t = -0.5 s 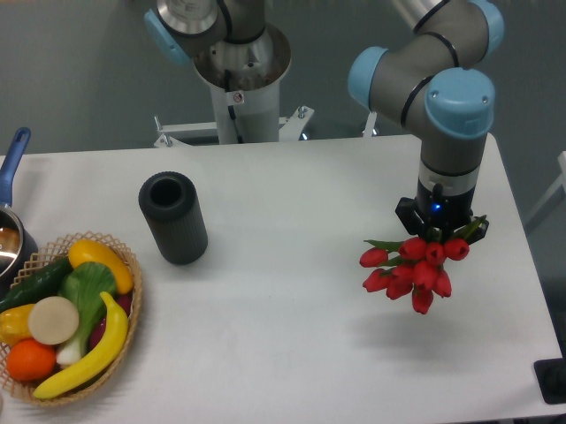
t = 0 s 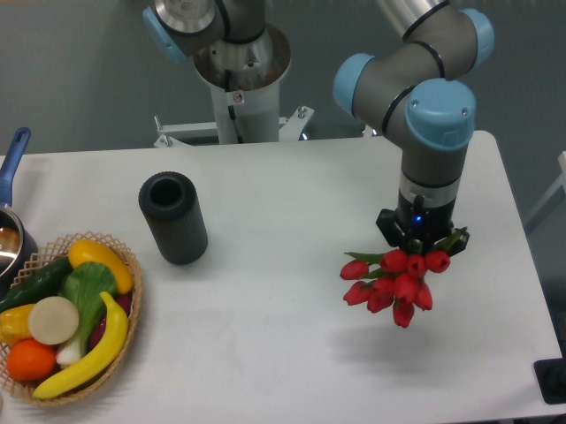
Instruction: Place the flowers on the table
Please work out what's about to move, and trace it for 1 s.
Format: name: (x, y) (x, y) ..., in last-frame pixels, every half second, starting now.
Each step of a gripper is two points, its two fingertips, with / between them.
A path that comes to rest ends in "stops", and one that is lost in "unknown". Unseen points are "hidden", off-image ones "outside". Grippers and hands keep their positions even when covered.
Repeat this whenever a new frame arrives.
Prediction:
red tulip bouquet: (399, 276) (345, 310) (332, 351)
gripper: (421, 261)/(417, 260) (368, 296)/(358, 292) (359, 319)/(309, 302)

